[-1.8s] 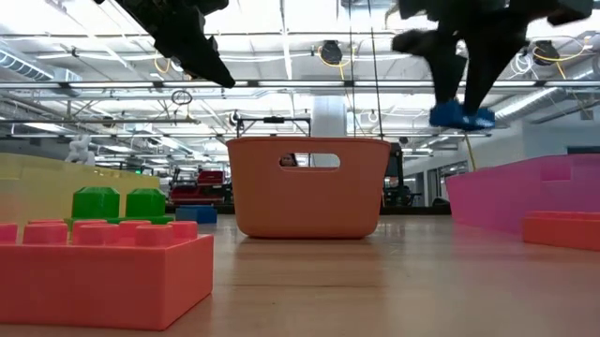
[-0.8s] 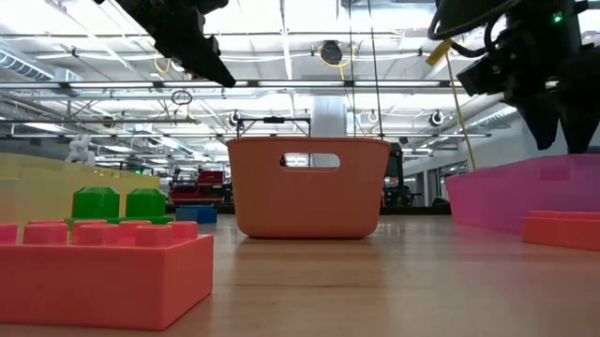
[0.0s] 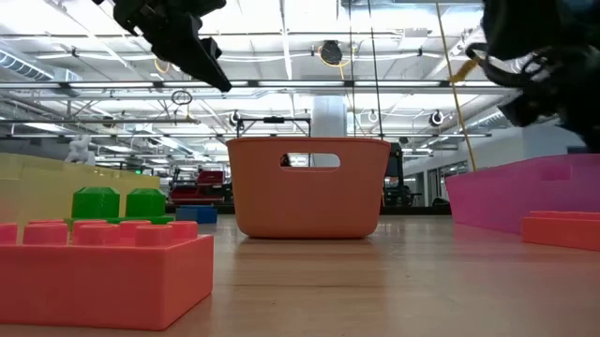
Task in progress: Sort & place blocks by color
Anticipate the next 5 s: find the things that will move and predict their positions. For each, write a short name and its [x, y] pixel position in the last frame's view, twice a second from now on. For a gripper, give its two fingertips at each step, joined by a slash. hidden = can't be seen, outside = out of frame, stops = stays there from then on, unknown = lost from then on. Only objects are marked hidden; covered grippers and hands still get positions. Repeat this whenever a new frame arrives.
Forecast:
robot's left gripper: [232, 89]/[224, 83] [242, 85]/[237, 80] [242, 85]/[237, 80] [247, 82]/[243, 77] [244, 95]/[246, 93] [261, 124]/[264, 125] [260, 165]/[254, 171] [282, 168]/[267, 180] [282, 188]/[263, 199] [278, 196]/[265, 203] [277, 200]/[265, 206]
robot's right gripper: outside outside outside [542, 115]/[533, 120] [430, 127]/[434, 131] [380, 116]/[388, 121] [375, 75]/[385, 79] [403, 61]/[413, 68] [403, 67]/[412, 74] stops

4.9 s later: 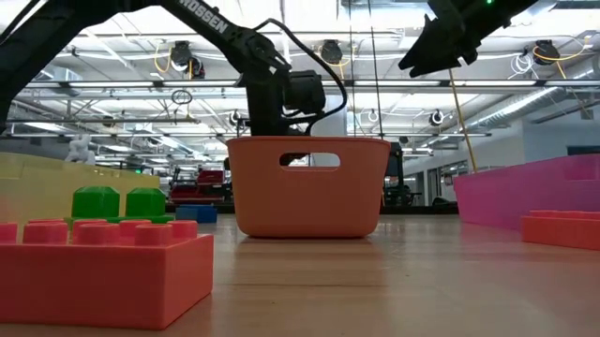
orange plastic basket: [308, 186] [308, 186] [308, 186] [308, 186] [308, 180] [308, 160] [313, 171] [317, 182] [319, 186] stops
robot's left gripper: [279, 195]/[268, 202] [245, 209]/[231, 213] [249, 197]/[239, 202] [249, 199]/[239, 202] [263, 216]/[253, 220] [255, 213]/[251, 215] [250, 199]/[245, 202] [253, 174]/[252, 174] [260, 185]/[253, 188] [247, 210]/[238, 214] [239, 212]/[239, 213]

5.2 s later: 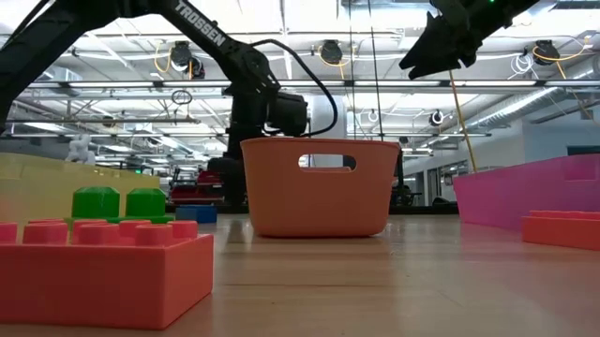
green building block: hidden hidden hidden hidden hidden hidden hidden hidden [254, 209] [245, 208] [235, 208]
robot's left gripper: [237, 211]/[235, 212] [213, 201]/[202, 200] [216, 196]/[195, 198] [224, 199]/[206, 201] [261, 171]/[254, 178] [287, 165]/[303, 158] [285, 170]/[302, 162] [274, 189]/[289, 185] [260, 208]/[272, 210] [234, 204]/[243, 210] [234, 215]/[241, 220]
robot's right gripper: [402, 64]/[410, 73] [402, 74]/[411, 81] [402, 74]/[411, 82] [402, 74]/[411, 82] [399, 70]/[408, 78] [398, 69]/[407, 77] [391, 55]/[399, 65] [391, 55]/[398, 65] [392, 56]/[399, 66] [393, 59]/[400, 68] [395, 63]/[402, 72]

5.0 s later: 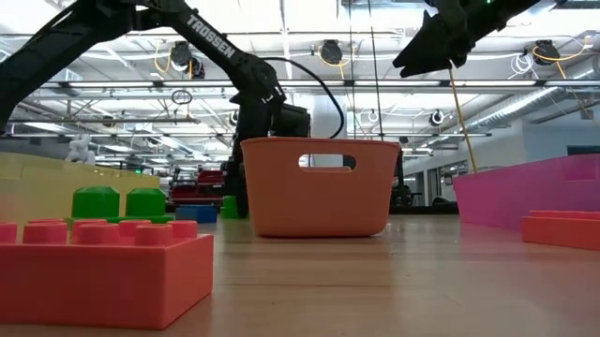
green building block: [235, 208] [236, 208] [242, 196] [266, 163] [297, 134] hidden hidden hidden hidden hidden hidden
robot's left gripper: [234, 215]/[241, 220] [237, 220]/[240, 223] [234, 213]/[236, 214] [275, 165]/[278, 165] [299, 154]/[300, 152] [305, 159]/[305, 156] [258, 148]/[251, 147] [221, 166]/[210, 172] [238, 178]/[230, 186] [246, 180]/[242, 188] [255, 121]/[260, 124]
robot's right gripper: [395, 63]/[402, 72] [396, 63]/[402, 72] [396, 63]/[402, 72] [397, 64]/[404, 72] [412, 59]/[419, 68] [410, 63]/[418, 71] [411, 64]/[418, 73] [413, 65]/[419, 75] [412, 65]/[419, 75] [412, 65]/[419, 75] [416, 70]/[422, 79]

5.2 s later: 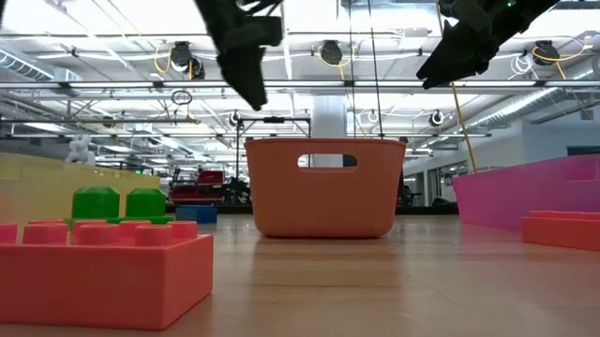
blue building block: [196, 214] [196, 214] [196, 214] [196, 214] [214, 213] [228, 180] [281, 101] [305, 57] [314, 32] [317, 37] [318, 39]
robot's left gripper: [259, 111]/[265, 105] [198, 164]/[195, 168] [195, 195]/[184, 203] [196, 221]/[178, 228] [201, 219]/[193, 222] [221, 179]/[216, 182] [282, 105]/[284, 98] [304, 71]/[305, 56] [306, 55]/[305, 34] [307, 64]/[306, 43] [308, 62]/[307, 41]
robot's right gripper: [419, 73]/[424, 82] [404, 68]/[411, 78] [397, 74]/[404, 82] [397, 73]/[404, 80] [398, 73]/[404, 80] [397, 72]/[402, 78] [351, 32]/[344, 25] [325, 27]/[323, 17] [327, 19]/[323, 10] [328, 24]/[323, 14] [329, 30]/[324, 22]

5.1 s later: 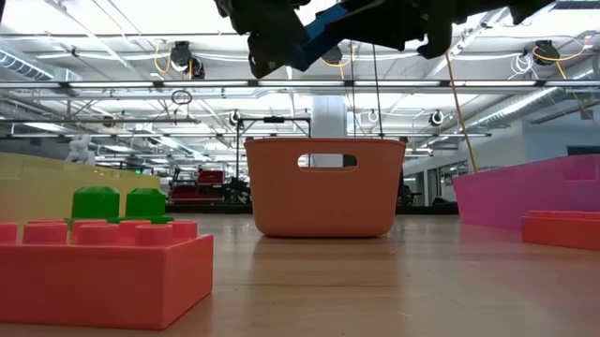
blue building block: [319, 38] [320, 42] [338, 59] [407, 93] hidden hidden hidden hidden hidden hidden hidden
robot's left gripper: [308, 62]/[307, 41] [304, 63]/[302, 41] [298, 78]/[296, 54] [250, 54]/[248, 39] [253, 51]/[252, 39] [241, 57]/[239, 40] [208, 50]/[198, 24] [202, 45]/[191, 18] [226, 41]/[226, 26] [238, 21]/[238, 4] [201, 48]/[192, 22]
robot's right gripper: [329, 32]/[324, 25] [330, 40]/[327, 36] [340, 54]/[338, 49] [417, 73]/[417, 69] [492, 121]/[492, 120] [542, 137]/[541, 136] [532, 133]/[529, 135] [462, 84]/[452, 106] [436, 62]/[423, 74] [384, 61]/[379, 69] [389, 61]/[385, 70]

